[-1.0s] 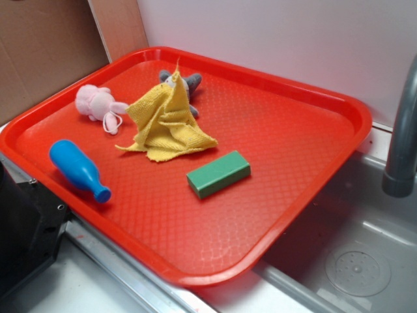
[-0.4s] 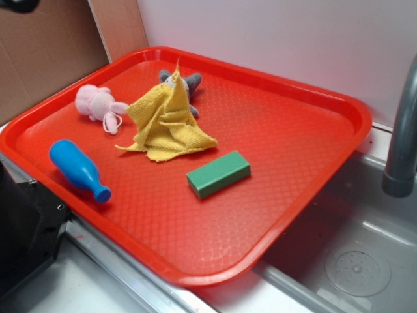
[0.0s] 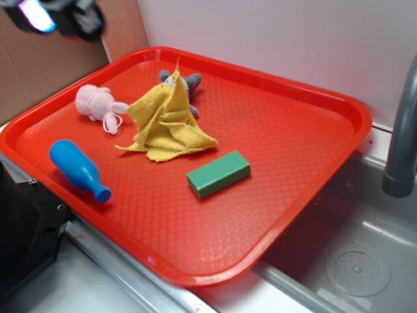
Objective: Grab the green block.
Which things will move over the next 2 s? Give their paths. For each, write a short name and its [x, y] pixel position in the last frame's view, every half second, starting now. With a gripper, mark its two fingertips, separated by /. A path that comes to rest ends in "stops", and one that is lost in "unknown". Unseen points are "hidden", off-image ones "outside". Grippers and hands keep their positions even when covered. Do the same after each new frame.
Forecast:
green block: [218, 174] [218, 174] [220, 175] [224, 176] [198, 141]
robot's right gripper: [56, 33]/[95, 36] [152, 96]/[192, 109] [205, 157]/[242, 183] [225, 177]/[252, 199] [192, 149]/[218, 166]

